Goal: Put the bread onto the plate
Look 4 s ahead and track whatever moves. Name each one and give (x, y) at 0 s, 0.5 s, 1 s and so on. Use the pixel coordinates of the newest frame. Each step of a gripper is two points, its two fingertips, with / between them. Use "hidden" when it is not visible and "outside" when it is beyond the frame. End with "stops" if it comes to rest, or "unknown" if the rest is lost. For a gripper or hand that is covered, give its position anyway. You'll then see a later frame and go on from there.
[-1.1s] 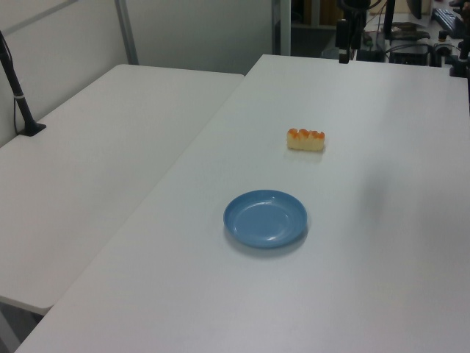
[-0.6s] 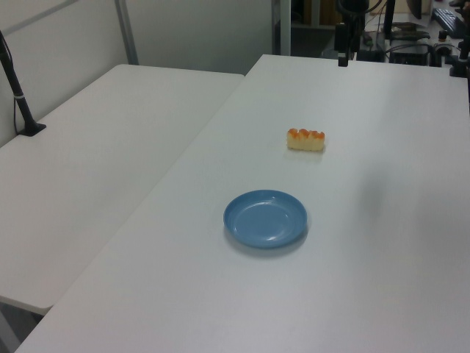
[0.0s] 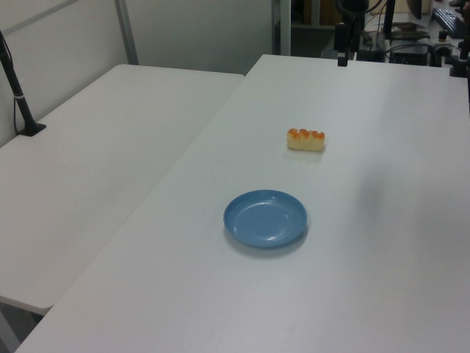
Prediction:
yellow bread with orange top: (305, 140) (305, 140) (305, 140) (305, 140) (302, 124) (296, 108) (283, 139) (273, 197) (270, 211)
gripper: (354, 52)/(343, 66) (329, 66)/(317, 80) (308, 103)/(299, 119) (308, 125)/(302, 142) (307, 130)/(305, 136) (299, 99)/(297, 106) (285, 135)/(283, 143) (275, 192)/(271, 202) (274, 193)/(264, 217)

